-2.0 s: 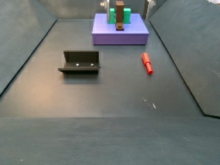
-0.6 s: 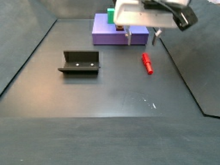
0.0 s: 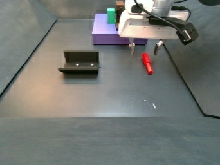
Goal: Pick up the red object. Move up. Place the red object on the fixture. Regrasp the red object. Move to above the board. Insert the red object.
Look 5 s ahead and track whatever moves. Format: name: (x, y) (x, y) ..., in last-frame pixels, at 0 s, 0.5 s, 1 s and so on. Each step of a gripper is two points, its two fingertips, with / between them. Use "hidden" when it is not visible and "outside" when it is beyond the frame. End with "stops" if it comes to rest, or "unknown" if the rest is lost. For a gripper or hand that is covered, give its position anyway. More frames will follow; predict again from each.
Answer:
red peg: (147, 63) (147, 63) (147, 63) (146, 63) (145, 61) (146, 62) (147, 57) (146, 51) (136, 50) (126, 48) (116, 45)
gripper: (132, 53)/(153, 54) (131, 55)/(153, 56) (132, 57)/(154, 58) (136, 57)/(150, 58) (137, 55)/(147, 56) (138, 56)/(148, 57) (137, 57)/(147, 57) (140, 45)/(150, 45) (132, 45)/(142, 46) (120, 43)/(131, 44) (107, 38)/(118, 39)

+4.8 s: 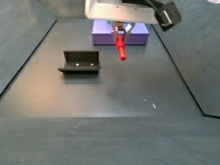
red peg: (121, 47) (108, 41) (95, 36) (86, 32) (82, 39) (79, 45) (78, 50) (77, 53) stops
gripper: (112, 40)/(124, 41) (99, 34)/(111, 35) (88, 27)/(100, 28) (78, 23)/(91, 24) (73, 24)/(85, 24) (72, 40)/(83, 41) (70, 44)/(81, 45) (62, 40)/(87, 43) (56, 36)/(83, 36) (53, 37)/(81, 35) (53, 33)/(80, 33)

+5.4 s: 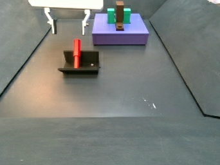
gripper: (54, 33)/(81, 34) (60, 40)/(85, 42) (64, 42)/(88, 44) (65, 43)/(90, 46) (71, 47)/(86, 48) (73, 46)/(84, 47) (73, 47)/(84, 48) (72, 47)/(83, 48) (65, 14)/(78, 16) outside outside

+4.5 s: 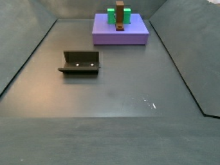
red peg: hidden hidden hidden hidden hidden (120, 1) (120, 6) (120, 11) (120, 17) (120, 20) (120, 22)
gripper: outside outside outside outside outside outside outside/(128, 1) (116, 6)/(125, 6) (116, 11)/(125, 11) (114, 15)/(123, 15) (114, 16)/(123, 16)

